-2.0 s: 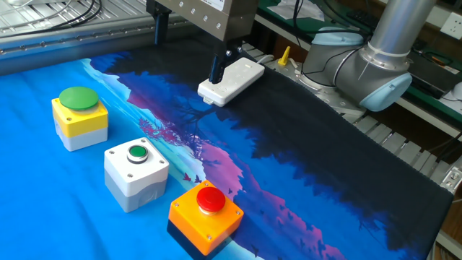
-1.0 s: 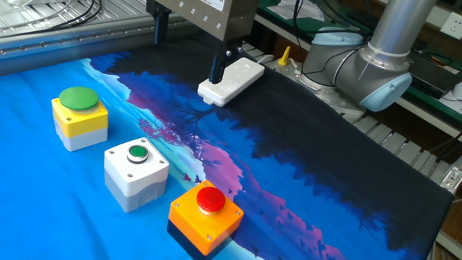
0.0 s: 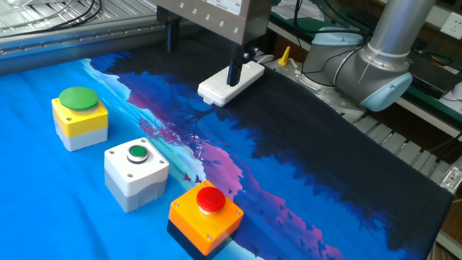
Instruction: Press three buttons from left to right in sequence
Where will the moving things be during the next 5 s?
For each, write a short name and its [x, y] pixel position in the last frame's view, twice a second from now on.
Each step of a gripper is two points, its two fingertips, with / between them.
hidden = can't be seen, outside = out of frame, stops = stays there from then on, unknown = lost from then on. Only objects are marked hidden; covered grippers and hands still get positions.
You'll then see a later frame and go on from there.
gripper: [209, 69]/[197, 63] [208, 66]/[204, 64] [201, 65]/[198, 63] [219, 75]/[185, 59] [215, 74]/[189, 62] [201, 69]/[197, 67] [198, 69]/[194, 67] [196, 69]/[192, 67] stops

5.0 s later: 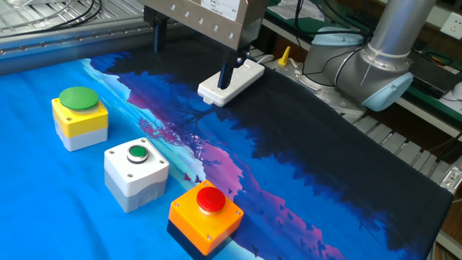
gripper: [193, 68]/[189, 66] [193, 68]/[189, 66] [194, 66]/[190, 64] [200, 76]/[196, 74] [232, 100]/[227, 99] [201, 87]/[196, 84] [194, 88]/[182, 82] [238, 113]/[157, 76] [208, 103]/[161, 77] [199, 98]/[156, 69] [196, 96]/[153, 67]

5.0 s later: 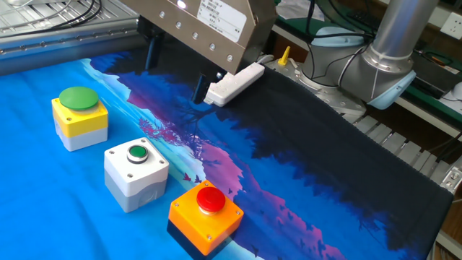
gripper: [196, 96]/[153, 67] [178, 81]/[173, 78] [178, 78]/[173, 75] [176, 74]/[172, 71] [163, 63]/[158, 61] [165, 60]/[161, 58] [172, 59]/[168, 57] [176, 55]/[172, 53] [180, 55]/[176, 53] [198, 65]/[195, 64] [190, 63]/[187, 61]

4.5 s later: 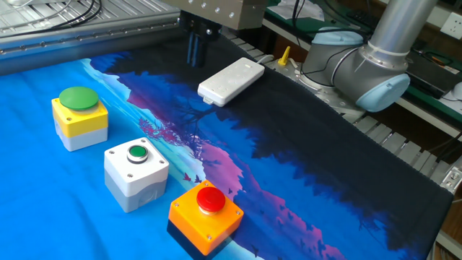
gripper: [198, 65]/[195, 64] [190, 63]/[187, 61] [175, 54]/[172, 52] [140, 42]/[137, 40] [116, 51]/[113, 49] [103, 60]/[100, 58] [93, 74]/[90, 72] [86, 87]/[83, 85] [83, 90]/[80, 88] [90, 91]/[87, 89] [114, 89]/[111, 88]

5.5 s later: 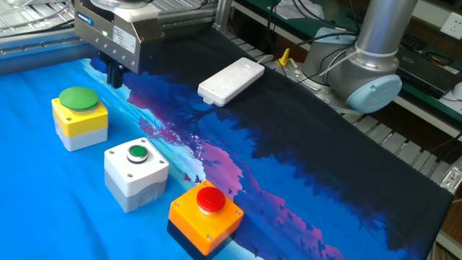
yellow box with large green button: [80, 118] [76, 120] [70, 122] stops
gripper: [117, 88]/[114, 86] [101, 97]/[98, 95] [95, 102]/[92, 100] [102, 98]/[99, 96] [116, 86]/[114, 84] [125, 80]/[122, 78] [129, 80]/[127, 78] [126, 85]/[124, 83] [122, 83]/[119, 81] [106, 76]/[103, 75] [84, 82]/[81, 80]

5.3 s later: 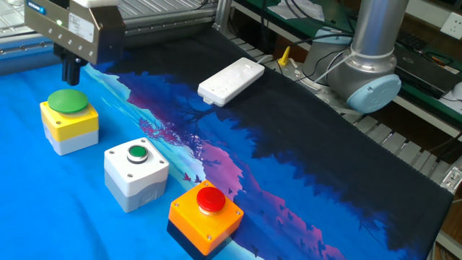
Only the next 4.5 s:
gripper: [74, 85]/[71, 83] [70, 93]/[67, 91] [67, 100]/[64, 98] [70, 98]/[67, 96] [78, 89]/[75, 87] [98, 94]/[95, 93] [124, 113]/[121, 111] [142, 125]/[139, 123] [139, 128]/[136, 126] [139, 133]/[136, 130]

